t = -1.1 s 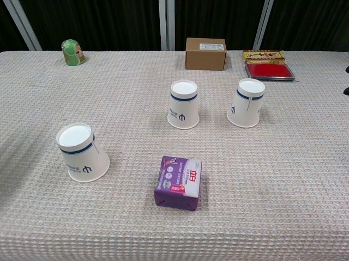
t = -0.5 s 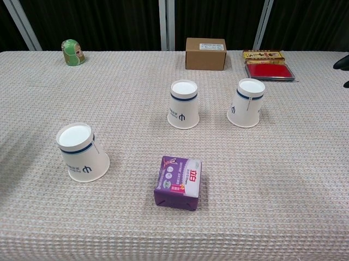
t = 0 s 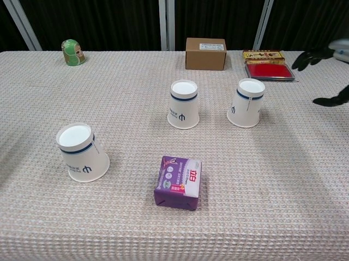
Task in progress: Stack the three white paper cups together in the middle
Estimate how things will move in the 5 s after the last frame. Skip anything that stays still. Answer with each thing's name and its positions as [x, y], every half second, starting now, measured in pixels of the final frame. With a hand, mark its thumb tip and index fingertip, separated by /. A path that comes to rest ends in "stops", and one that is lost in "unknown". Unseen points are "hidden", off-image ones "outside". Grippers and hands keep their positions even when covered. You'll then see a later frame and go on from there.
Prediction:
white paper cup with blue stripe: [246, 103] [246, 103] [240, 89] [216, 47] [188, 72] [188, 91] [192, 104] stops
white paper cup with blue stripe: [183, 105] [183, 105] [183, 105] [183, 105] [183, 105] [185, 105] [191, 107] stops
white paper cup with blue stripe: [83, 153] [83, 153] [83, 153] [83, 153] [83, 153] [83, 153] [83, 153] [83, 153] [84, 149] [104, 123] [166, 78]
left robot hand: outside outside outside outside outside outside outside [28, 167]/[64, 123] [62, 157]/[89, 120] [88, 128]/[105, 96] [152, 80]/[166, 49]
right robot hand: [313, 101]/[292, 68] [265, 97]/[245, 73] [251, 84]/[235, 65] [231, 40]/[215, 19] [200, 66]/[181, 46] [202, 82]/[182, 60] [251, 79]/[225, 37] [324, 59]/[303, 5] outside outside outside

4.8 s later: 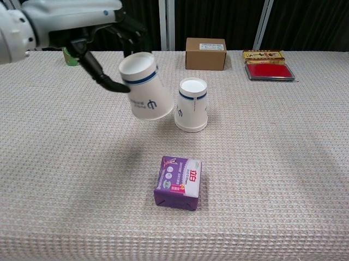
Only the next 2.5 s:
white paper cup with blue stripe: [146, 87] [197, 65] [188, 72] [190, 92] [191, 101] [191, 101]
left robot hand: [130, 90]/[146, 57] [184, 66]/[197, 36] [178, 71]/[191, 44] [166, 84]/[189, 41] outside outside

